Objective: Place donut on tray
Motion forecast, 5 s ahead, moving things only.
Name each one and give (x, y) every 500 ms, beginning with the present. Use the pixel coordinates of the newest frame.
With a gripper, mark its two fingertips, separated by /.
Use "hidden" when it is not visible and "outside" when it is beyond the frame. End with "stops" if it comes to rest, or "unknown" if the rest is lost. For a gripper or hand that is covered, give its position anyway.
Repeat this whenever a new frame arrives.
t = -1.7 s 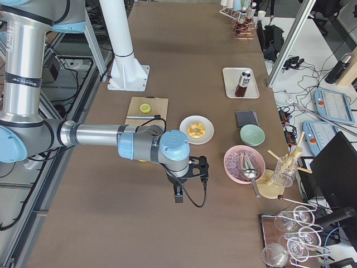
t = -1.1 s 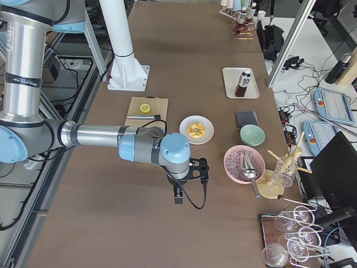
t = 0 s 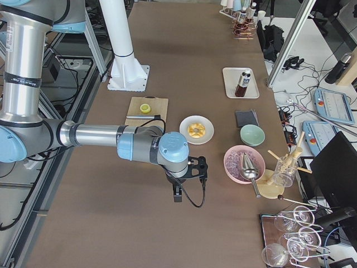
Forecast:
white round plate: (196, 130) (196, 130) (196, 130) (196, 130) (196, 130) (196, 130) (197, 125) (199, 115) (201, 105) (201, 94) (199, 80)
robot's left gripper: outside outside outside outside outside outside outside outside outside outside/(201, 3) (202, 20)/(203, 23)
robot's right gripper: (178, 175)/(179, 197) (178, 175)/(178, 197) (185, 166)/(187, 185) (196, 157)/(199, 174) (201, 144)/(203, 159) (199, 141)/(200, 149) (198, 141)/(199, 148) (198, 144)/(198, 145) (203, 123)/(203, 124) (198, 99)/(198, 100) (193, 77)/(193, 78)

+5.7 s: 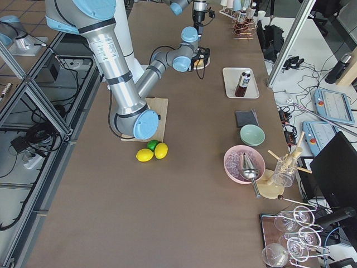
white round plate: (197, 60) (197, 57) (198, 56) (198, 55) (199, 56) (199, 57) (201, 57) (215, 57) (231, 62) (240, 69) (240, 74)
yellow glazed donut: (197, 61) (198, 58) (199, 57) (199, 57) (199, 57) (199, 57) (201, 58) (215, 58) (231, 63) (240, 70) (240, 75)
robot's left gripper: (195, 38)/(198, 41) (192, 44)/(195, 47) (192, 46)/(195, 48) (192, 46)/(194, 48) (192, 48)/(194, 49) (193, 49)/(193, 49) (193, 49)/(194, 49) (207, 49)/(207, 49) (225, 54)/(226, 54) (231, 63)/(231, 63) (230, 69)/(230, 69)
robot's right gripper: (192, 69)/(192, 69) (193, 66)/(193, 66) (193, 64)/(193, 65) (193, 64)/(193, 65) (193, 63)/(192, 64) (192, 63)/(192, 63) (194, 61)/(192, 66) (195, 64)/(191, 76) (195, 75)/(190, 88) (193, 86)/(189, 99) (192, 90)/(188, 103)

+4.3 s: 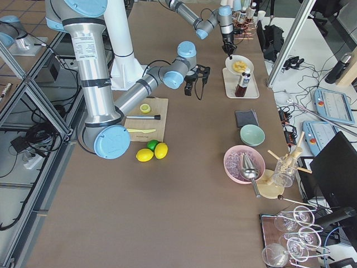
white round plate: (239, 65) (240, 73) (239, 75) stops
yellow glazed donut: (240, 66) (240, 74) (240, 76) stops
robot's left gripper: (230, 59)/(230, 59) (230, 67)/(231, 67) (230, 70)/(230, 70) (227, 63)/(233, 64) (221, 38)/(226, 39) (213, 14)/(214, 16) outside outside outside outside outside
robot's right gripper: (193, 82)/(190, 94) (192, 88)/(189, 101) (192, 91)/(188, 104) (193, 93)/(189, 106) (195, 99)/(192, 112) (198, 119)/(197, 134) (197, 152)/(198, 170) (194, 168)/(196, 187) (196, 168)/(198, 187) stops

